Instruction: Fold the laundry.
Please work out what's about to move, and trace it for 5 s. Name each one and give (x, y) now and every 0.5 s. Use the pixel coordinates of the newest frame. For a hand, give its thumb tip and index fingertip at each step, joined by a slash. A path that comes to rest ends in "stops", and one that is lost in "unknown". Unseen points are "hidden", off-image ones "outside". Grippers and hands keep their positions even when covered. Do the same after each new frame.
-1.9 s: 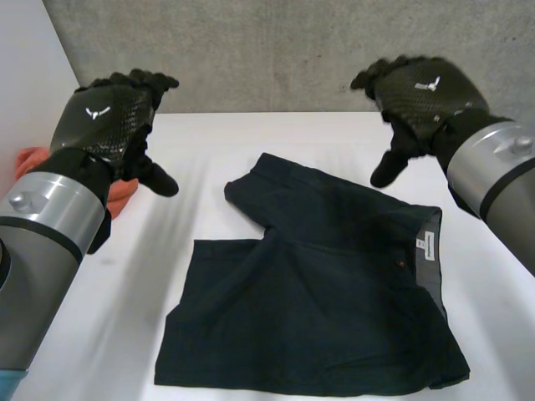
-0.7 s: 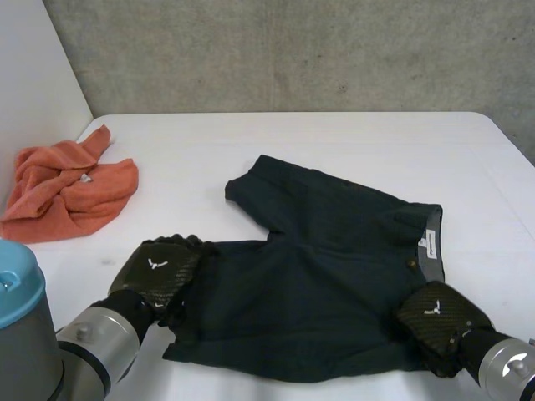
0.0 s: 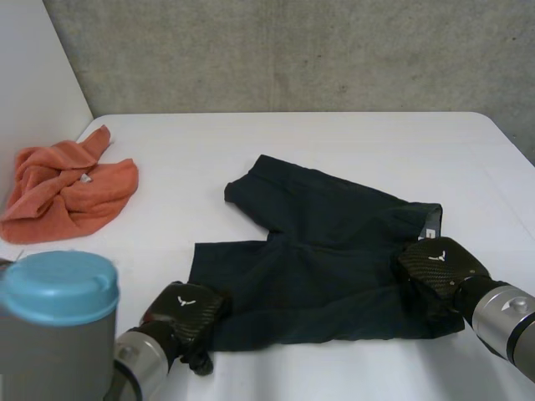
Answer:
dark green shorts: (324, 262) (324, 261) (324, 274) (327, 278) (324, 256) (319, 226) (303, 144) (292, 171) (301, 257) (321, 245) (334, 224)
left robot hand: (205, 369)/(229, 307) (171, 322)/(194, 272) (192, 306)/(217, 255) (196, 304)/(220, 257) (200, 256)/(220, 213) (203, 195)/(220, 158) (182, 105)/(194, 76) (171, 203)/(185, 166) (153, 314)/(176, 271) (220, 201)/(233, 163) (246, 184)/(260, 143)
right robot hand: (431, 316)/(395, 266) (451, 351)/(418, 309) (439, 333)/(407, 291) (444, 363)/(401, 307) (432, 304)/(394, 254) (415, 223)/(387, 183) (411, 118)/(388, 84) (399, 191)/(371, 153) (422, 322)/(392, 286) (419, 252)/(396, 221) (413, 209)/(395, 175)

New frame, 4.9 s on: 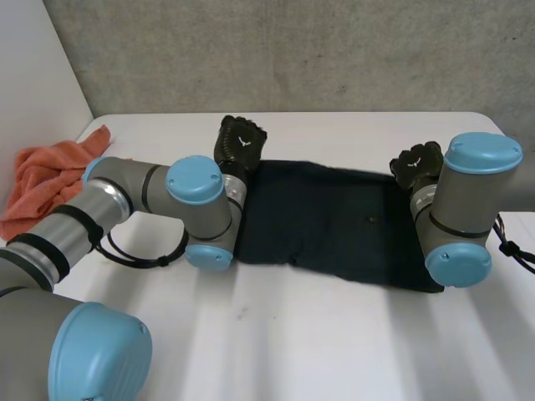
dark green shorts: (334, 224) (331, 226) (328, 226) (349, 232) (350, 243) (341, 248) (340, 249) (340, 249) (340, 249) (340, 249) (339, 245)
left robot hand: (251, 174)/(264, 138) (225, 225)/(242, 165) (203, 267)/(223, 187) (197, 255)/(219, 175) (235, 223)/(254, 142) (277, 236)/(293, 162) (286, 266)/(299, 201) (221, 233)/(232, 151) (169, 239)/(178, 148) (178, 260)/(187, 170) (216, 246)/(237, 150)
right robot hand: (411, 199)/(393, 167) (421, 248)/(404, 205) (434, 282)/(421, 234) (420, 236)/(399, 197) (375, 216)/(343, 165) (367, 235)/(339, 177) (387, 255)/(371, 195) (428, 241)/(420, 170) (438, 268)/(432, 192) (390, 300)/(379, 242) (396, 284)/(383, 232)

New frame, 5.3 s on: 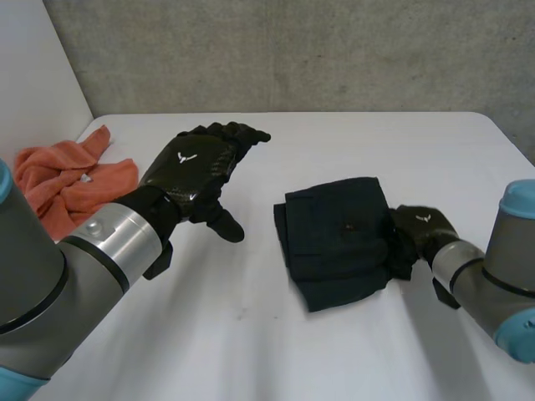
dark green shorts: (339, 242) (391, 182) (489, 181) stops
orange towel: (69, 190) (69, 190) (69, 190) (69, 190) (69, 190) (69, 190) (70, 190) (173, 210) (245, 229) (262, 240) (260, 239)
left robot hand: (238, 237)/(267, 137) (250, 236)/(279, 140) (273, 234)/(303, 140) (271, 223)/(299, 127) (228, 205)/(249, 114) (125, 175)/(128, 99) (70, 209)/(72, 157) (210, 270)/(228, 213) (245, 273)/(272, 209) (185, 217)/(210, 157) (198, 206)/(220, 164)
right robot hand: (400, 274)/(386, 226) (440, 170)/(429, 138) outside outside outside (326, 279)/(293, 199) (336, 305)/(301, 226) (372, 268)/(346, 190) (387, 264)/(362, 188) (367, 309)/(334, 234) (349, 331)/(318, 263)

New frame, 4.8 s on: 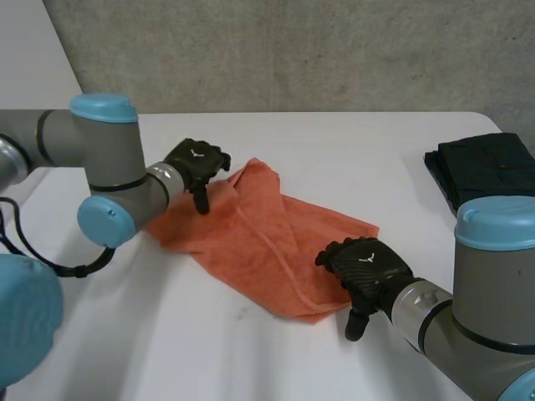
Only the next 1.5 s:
orange towel: (262, 240) (259, 237) (256, 234) (253, 232)
left robot hand: (203, 211)/(227, 165) (190, 200)/(210, 162) (177, 190)/(193, 158) (167, 182)/(179, 155)
right robot hand: (352, 336)/(318, 261) (344, 323)/(318, 265) (337, 310)/(318, 270) (331, 299)/(318, 274)

